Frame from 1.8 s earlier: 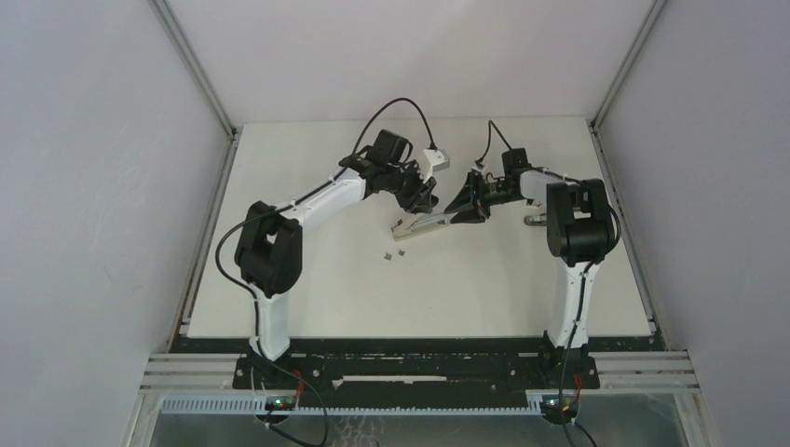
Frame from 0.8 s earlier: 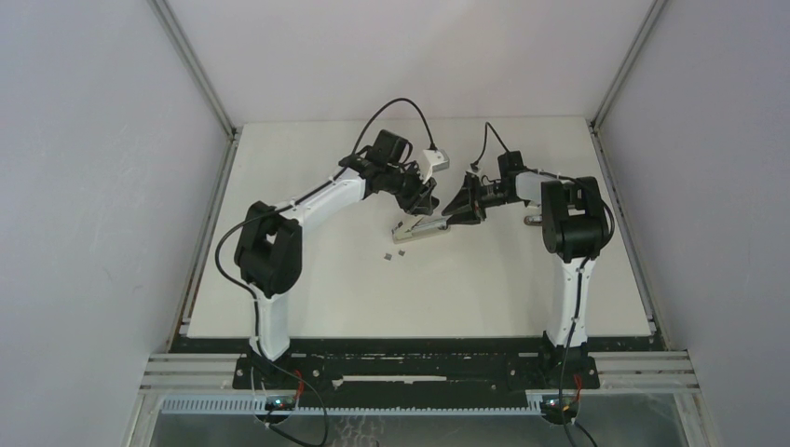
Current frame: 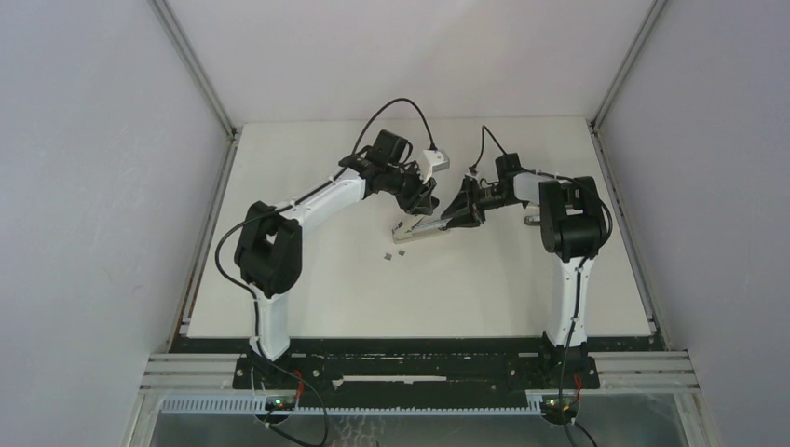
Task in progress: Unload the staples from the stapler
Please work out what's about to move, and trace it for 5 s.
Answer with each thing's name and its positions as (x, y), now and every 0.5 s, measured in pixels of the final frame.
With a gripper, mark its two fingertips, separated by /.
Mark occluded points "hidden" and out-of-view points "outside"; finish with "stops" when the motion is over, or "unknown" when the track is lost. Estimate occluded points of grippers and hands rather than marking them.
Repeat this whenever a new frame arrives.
robot's left gripper: (429, 206)/(433, 212) (428, 206)/(432, 213) (430, 205)/(433, 211) (428, 210)/(431, 216) (424, 205)/(428, 211) (424, 203)/(427, 210) (424, 202)/(428, 209) (423, 202)/(426, 208) (423, 202)/(427, 208) (413, 200)/(417, 207) (388, 195)/(392, 202)
robot's right gripper: (440, 218)/(444, 225) (434, 221)/(438, 228) (437, 218)/(441, 227) (435, 216)/(437, 223) (440, 219)/(443, 228) (436, 221)/(439, 229) (434, 220)/(437, 228) (428, 217)/(430, 224) (427, 217)/(428, 221) (434, 217)/(434, 220) (445, 207)/(445, 210)

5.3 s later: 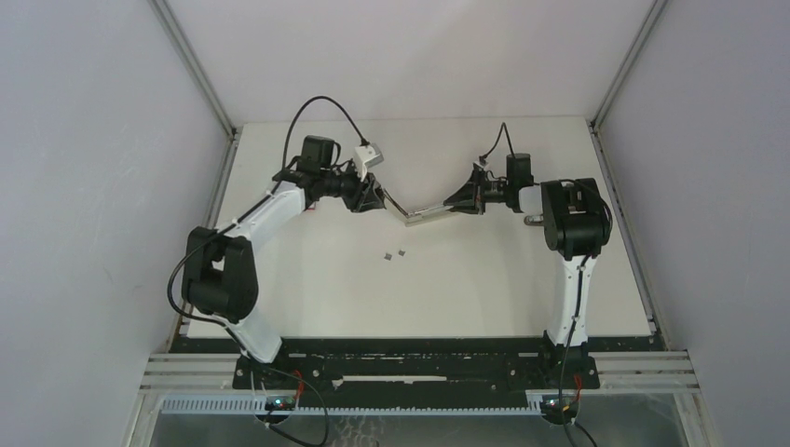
beige stapler: (415, 210) (410, 208) (408, 200) (411, 188) (411, 186) (402, 199) (399, 202) (396, 204) (390, 210) (389, 213) (390, 217)
robot's left gripper: (378, 197)/(383, 204) (361, 204)/(365, 210) (356, 205)/(360, 210) (353, 205)/(356, 208) (336, 179)/(351, 197) (339, 178)/(355, 194) (338, 181)/(354, 197) (351, 182)/(365, 199) (384, 199)/(391, 210) (393, 214)/(397, 220) (398, 216)/(400, 219)
robot's right gripper: (446, 203)/(447, 205) (448, 197)/(449, 199) (449, 189)/(449, 191) (453, 177)/(453, 179) (452, 176)/(452, 178) (441, 184)/(442, 186) (441, 181)/(442, 183) (438, 182)/(438, 184) (428, 190)/(428, 192) stops

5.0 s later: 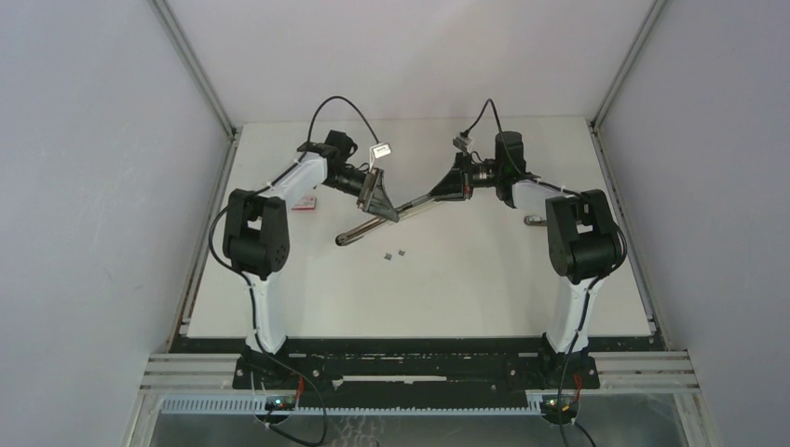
beige stapler: (390, 217) (390, 219) (390, 220) (388, 221) (389, 220) (380, 218) (362, 215) (362, 223) (375, 233) (379, 237) (378, 242)
robot's left gripper: (398, 217)/(400, 219) (399, 219)/(400, 220) (400, 219)/(401, 221) (400, 221)/(401, 222) (400, 223)/(401, 223) (394, 219)/(396, 220) (369, 214)/(373, 217) (372, 228)/(377, 235) (381, 235)/(385, 244) stops
robot's right gripper: (428, 196)/(428, 197) (429, 198)/(429, 199) (426, 198)/(427, 199) (426, 197)/(426, 198) (427, 196)/(427, 196) (435, 187)/(436, 190) (448, 182)/(452, 186) (462, 173)/(471, 174) (472, 169)/(480, 171) stops

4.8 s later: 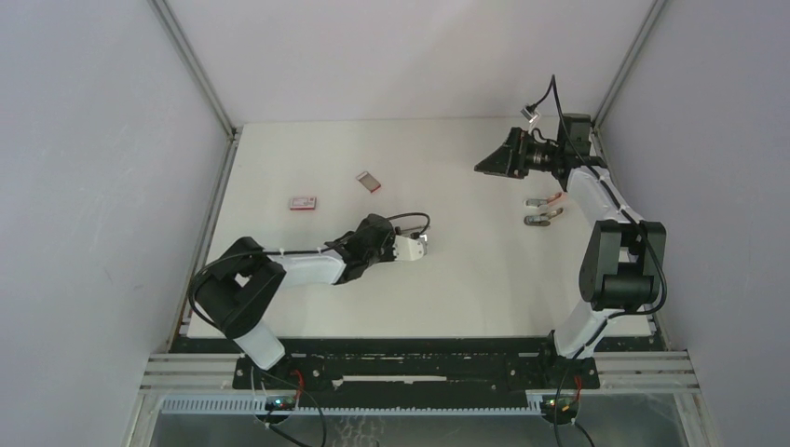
beige stapler: (377, 243) (383, 238) (377, 226) (384, 226) (389, 237) (390, 243) (388, 246) (388, 246) (401, 237) (430, 218) (464, 196)
robot's left gripper: (381, 233)/(382, 243) (382, 226)/(385, 236) (378, 217)/(383, 226) (391, 220)/(394, 227) (398, 236)/(399, 239) (400, 242)/(400, 243) (401, 245)/(401, 246) (399, 250)/(399, 251) (392, 237)/(391, 241) (351, 202)/(351, 208) (333, 207)/(335, 214)
robot's right gripper: (477, 167)/(485, 169) (477, 166)/(486, 169) (468, 175)/(479, 171) (456, 193)/(466, 178) (442, 225)/(447, 193) (429, 250)/(422, 215) (417, 240)/(412, 222) (416, 239)/(414, 234) (425, 235)/(424, 230) (451, 219)/(452, 214) (479, 198)/(481, 194)

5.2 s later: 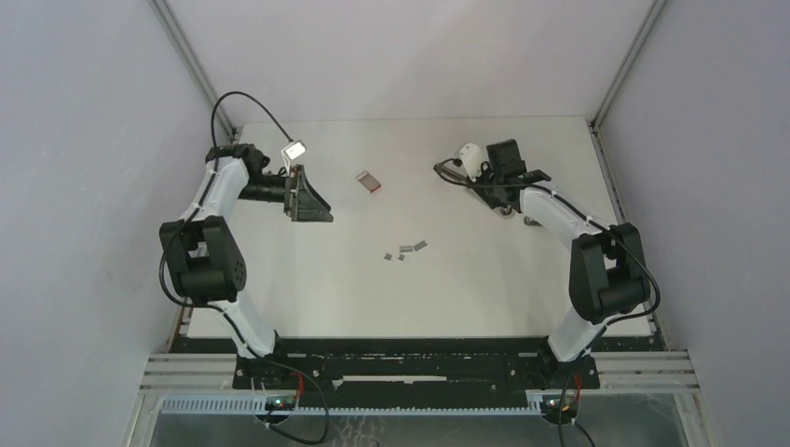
beige stapler: (474, 189) (492, 173) (488, 176) (486, 180) (486, 183) (482, 184) (461, 190) (457, 191) stops
robot's left gripper: (331, 209)/(333, 217) (325, 215)/(328, 224) (326, 216)/(328, 226) (326, 216)/(328, 226) (325, 215)/(328, 226) (324, 215)/(327, 225) (324, 218)/(327, 228) (322, 216)/(325, 228) (319, 222)/(323, 238) stops
robot's right gripper: (485, 197)/(488, 193) (499, 184)/(502, 182) (494, 189)/(498, 187) (492, 193)/(496, 192) (485, 197)/(499, 194) (473, 211)/(489, 207) (427, 208)/(441, 200) (456, 189)/(460, 166) (463, 205)/(458, 187) (461, 198)/(454, 181) (459, 192)/(456, 185)

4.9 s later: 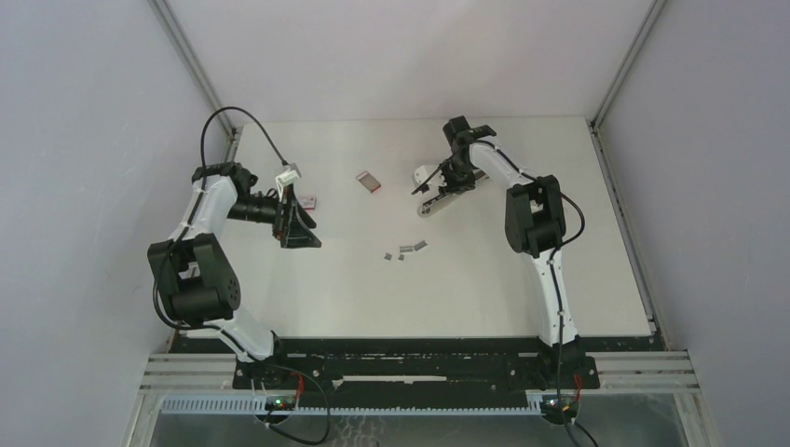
beige stapler: (454, 194) (462, 189) (499, 181) (521, 179) (522, 180) (522, 179) (529, 178) (536, 177) stops
robot's left gripper: (316, 226)/(321, 243) (316, 226)/(321, 243) (316, 227)/(321, 243) (316, 227)/(321, 243) (316, 227)/(320, 244) (315, 227)/(320, 244) (306, 214)/(318, 233) (271, 179)/(299, 192) (224, 146)/(263, 146) (277, 153)/(309, 152) (327, 164)/(357, 161)
robot's right gripper: (459, 193)/(455, 184) (470, 188)/(468, 182) (512, 181)/(511, 176) (533, 179)/(532, 174) (535, 179)/(534, 173) (528, 177)/(527, 162) (499, 166)/(512, 132) (464, 190)/(487, 161) (481, 171)/(513, 161) (482, 172)/(513, 162) (474, 182)/(504, 167)

